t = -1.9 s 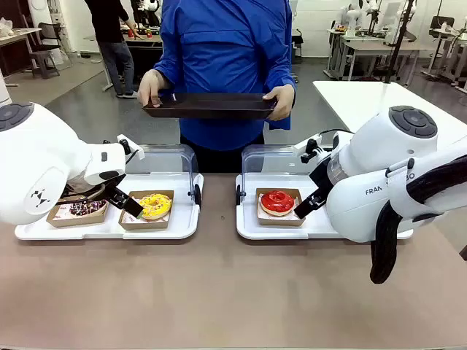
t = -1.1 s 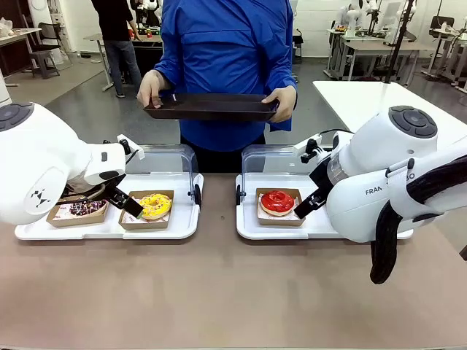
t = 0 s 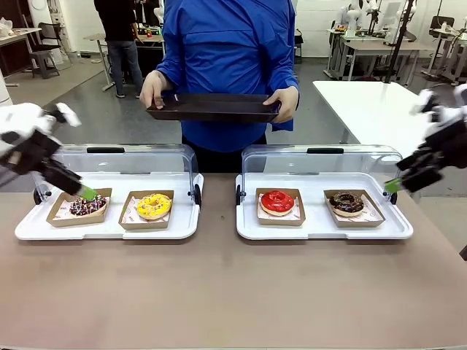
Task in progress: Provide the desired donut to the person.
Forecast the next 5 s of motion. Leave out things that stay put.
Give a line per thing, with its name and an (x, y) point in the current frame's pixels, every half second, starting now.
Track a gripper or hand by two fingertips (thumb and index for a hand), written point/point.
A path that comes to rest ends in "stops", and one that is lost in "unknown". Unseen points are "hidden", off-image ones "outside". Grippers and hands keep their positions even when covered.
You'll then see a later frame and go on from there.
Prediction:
black serving tray: (213, 108) (213, 108) (213, 108) (212, 108) (210, 108) (204, 106) (205, 104) (206, 104) (206, 106) (201, 106) (197, 106)
hand on the left: (160, 107)/(147, 106) (160, 107)/(148, 106) (161, 107)/(148, 106) (158, 105)/(146, 108) (156, 103)/(144, 108) (152, 98)/(138, 104) (155, 95)/(142, 100) (157, 95)/(143, 100) (155, 97)/(142, 101) (148, 98)/(135, 103) (144, 100)/(130, 105)
hand on the right: (263, 104)/(272, 122) (263, 104)/(272, 122) (264, 104)/(273, 122) (262, 104)/(272, 122) (261, 106)/(271, 123) (293, 114)/(304, 124) (330, 126)/(344, 137) (342, 132)/(359, 144) (342, 132)/(359, 144) stops
robot's left gripper: (99, 199)/(85, 184) (18, 182)/(15, 168) outside outside outside stops
robot's right gripper: (394, 169)/(381, 189) (430, 153)/(425, 175) (431, 147)/(428, 169) (435, 142)/(432, 166) (436, 138)/(432, 161) (439, 139)/(435, 163) (439, 140)/(435, 164) (439, 140)/(435, 164) (439, 140)/(435, 164) (408, 159)/(410, 186) (388, 206)/(398, 232)

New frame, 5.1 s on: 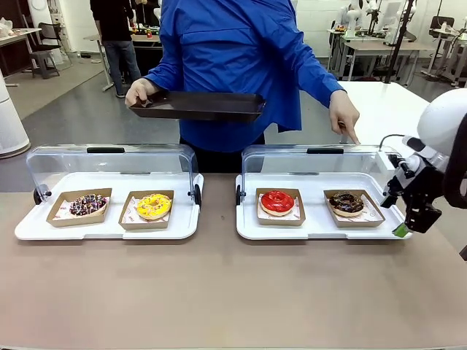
black serving tray: (197, 106) (199, 106) (201, 108) (202, 109) (203, 110) (203, 111) (201, 111) (200, 110) (205, 109) (211, 108) (217, 108)
chocolate donut in cardboard box: (353, 208) (353, 208) (353, 208) (352, 207) (350, 207) (350, 206) (362, 196) (381, 169) (385, 160) (383, 161) (382, 162)
hand on the left: (144, 100)/(130, 105) (144, 101)/(131, 106) (146, 102)/(132, 109) (147, 103)/(133, 110) (148, 104)/(134, 111) (148, 104)/(133, 112) (147, 104)/(132, 111) (147, 103)/(132, 110) (149, 101)/(135, 110) (153, 97)/(141, 111) (156, 94)/(146, 112)
hand on the right: (339, 133)/(359, 144) (339, 132)/(358, 144) (341, 131)/(358, 144) (342, 131)/(359, 145) (343, 131)/(359, 145) (344, 131)/(359, 145) (344, 131)/(359, 144) (320, 124)/(322, 137) (291, 115)/(291, 128) (287, 106)/(288, 121) (283, 96)/(285, 114)
robot's right gripper: (385, 207)/(397, 234) (369, 200)/(381, 225) (371, 201)/(383, 225) (370, 211)/(375, 224) (371, 218)/(372, 221) (371, 221)/(371, 222) (386, 212)/(387, 212) (420, 192)/(420, 192) (420, 179)/(420, 180) stops

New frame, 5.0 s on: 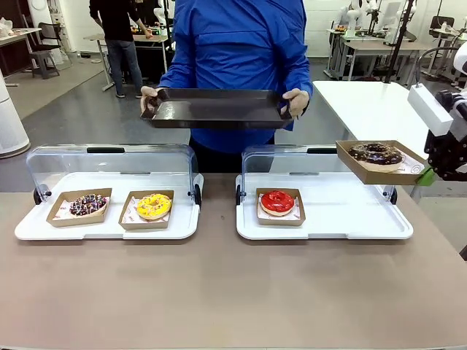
black serving tray: (217, 108) (223, 127) (223, 129) (216, 129) (214, 129) (214, 130) (213, 129) (212, 128) (212, 128) (213, 124) (216, 119)
chocolate donut in cardboard box: (382, 162) (382, 162) (382, 162) (375, 155) (331, 134) (266, 116) (248, 118) (250, 121) (250, 122) (251, 120) (252, 116)
hand on the left: (156, 94)/(146, 112) (163, 102)/(153, 127) (163, 105)/(153, 128) (156, 108)/(146, 128) (152, 110)/(143, 128) (152, 111)/(143, 130) (151, 111)/(142, 129) (151, 110)/(142, 128) (151, 109)/(142, 126) (154, 105)/(146, 123) (159, 103)/(151, 119)
hand on the right: (283, 96)/(285, 114) (299, 112)/(295, 130) (299, 116)/(295, 133) (292, 116)/(289, 133) (290, 116)/(286, 132) (292, 115)/(287, 133) (291, 116)/(287, 133) (291, 115)/(286, 132) (289, 114)/(285, 132) (290, 111)/(285, 130) (289, 107)/(286, 128)
robot's right gripper: (420, 182)/(421, 183) (420, 182)/(421, 183) (420, 182)/(421, 183) (420, 182)/(421, 183) (342, 137)/(342, 137) (279, 119)/(279, 120) (263, 132)/(263, 133) (267, 127)/(267, 140) (267, 122)/(267, 136) (268, 114)/(270, 139) (268, 114)/(270, 139)

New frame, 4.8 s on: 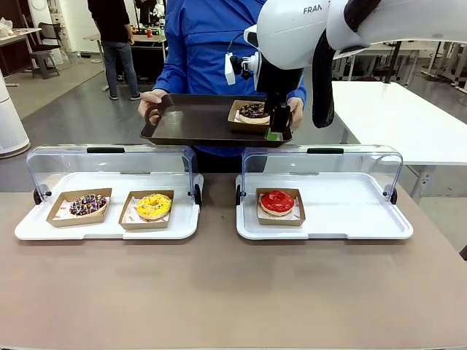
black serving tray: (216, 120) (215, 118) (215, 116) (213, 115) (213, 117) (212, 117) (208, 117) (203, 115) (202, 114) (207, 113) (207, 113)
chocolate donut in cardboard box: (252, 117) (251, 115) (250, 113) (248, 112) (247, 114) (246, 114) (242, 114) (237, 112) (234, 112) (238, 112) (239, 110)
hand on the left: (159, 102)/(151, 120) (160, 103)/(150, 118) (161, 104)/(150, 117) (166, 106)/(151, 117) (166, 108)/(149, 116) (162, 109)/(147, 117) (158, 112)/(144, 117) (153, 107)/(139, 114) (153, 105)/(139, 111) (160, 105)/(146, 111) (159, 106)/(145, 112)
hand on the right: (290, 107)/(287, 128) (287, 106)/(283, 128) (284, 106)/(279, 128) (274, 117)/(280, 128) (272, 120)/(280, 128) (271, 120)/(279, 128) (268, 120)/(276, 128) (273, 115)/(279, 129) (276, 118)/(280, 135) (281, 129)/(279, 145) (287, 131)/(279, 145)
robot's right gripper: (268, 114)/(270, 139) (267, 115)/(270, 139) (267, 114)/(270, 139) (332, 102)/(322, 118) (405, 127)/(394, 147) (417, 134)/(406, 154) stops

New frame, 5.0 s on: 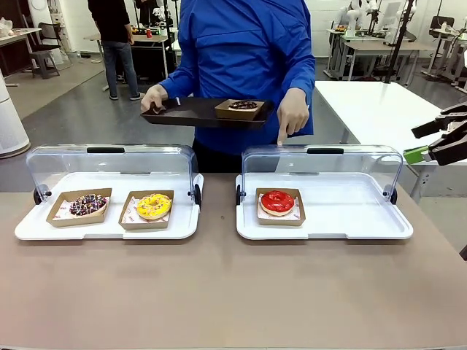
black serving tray: (207, 113) (198, 110) (196, 112) stops
chocolate donut in cardboard box: (239, 110) (231, 107) (228, 110) stops
red glazed donut in cardboard box: (279, 206) (279, 206) (279, 206) (279, 206) (279, 206) (279, 206) (279, 206) (279, 206) (280, 207) (279, 208) (294, 190)
hand on the left: (159, 106)/(145, 112) (147, 103)/(134, 109) (144, 104)/(129, 111) (144, 106)/(130, 112) stops
hand on the right: (287, 131)/(279, 145) (276, 128)/(279, 146) (275, 129)/(279, 146) (275, 130)/(280, 146) (276, 131)/(280, 146) (275, 131)/(279, 146) (274, 131)/(279, 146) (274, 131)/(279, 146) (274, 131)/(279, 146) (275, 131)/(279, 146) (272, 128)/(276, 145)
robot's right gripper: (413, 135)/(405, 157) (413, 135)/(405, 157) (412, 135)/(404, 158) (321, 165)/(320, 196) (298, 197)/(302, 228) (293, 201)/(295, 228) (292, 206)/(295, 231) (293, 213)/(295, 231) (295, 223)/(296, 227) (294, 224)/(294, 224) (308, 206)/(309, 206)

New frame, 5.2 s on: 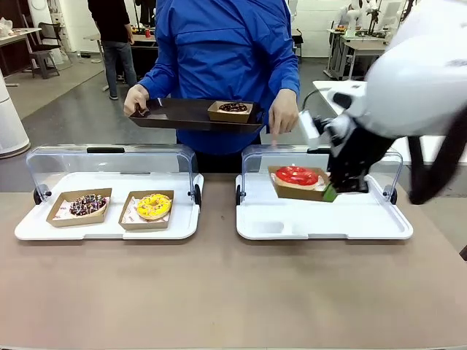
black serving tray: (196, 115) (196, 116) (197, 115) (198, 114) (203, 114) (213, 119) (220, 134) stops
chocolate donut in cardboard box: (230, 112) (230, 112) (233, 112) (233, 111) (239, 111) (252, 115) (260, 129) stops
red glazed donut in cardboard box: (301, 183) (319, 155) (316, 157) (316, 157) (316, 157) (316, 157) (316, 157) (316, 157) (315, 156) (294, 139) (234, 99)
hand on the left: (144, 109)/(129, 115) (143, 110)/(128, 116) (144, 109)/(130, 115) (147, 107)/(131, 113) (151, 104)/(136, 112) (158, 104)/(145, 118) (161, 120)/(150, 133) stops
hand on the right: (271, 128)/(274, 145) (264, 111)/(263, 128) (252, 106)/(261, 128) (252, 105)/(261, 127) (263, 104)/(268, 125) (286, 107)/(285, 124) (296, 119)/(296, 135) (296, 120)/(296, 135) (296, 119)/(296, 135) (297, 120)/(296, 138) (298, 121)/(296, 141)
robot's right gripper: (323, 199)/(323, 200) (349, 177)/(349, 178) (347, 178)/(348, 179) (347, 178)/(347, 179) (347, 178)/(347, 179) (347, 178)/(347, 179) (347, 178)/(347, 179) (347, 178)/(347, 179) (347, 178)/(347, 179) (331, 162)/(331, 162) (245, 105)/(245, 106)

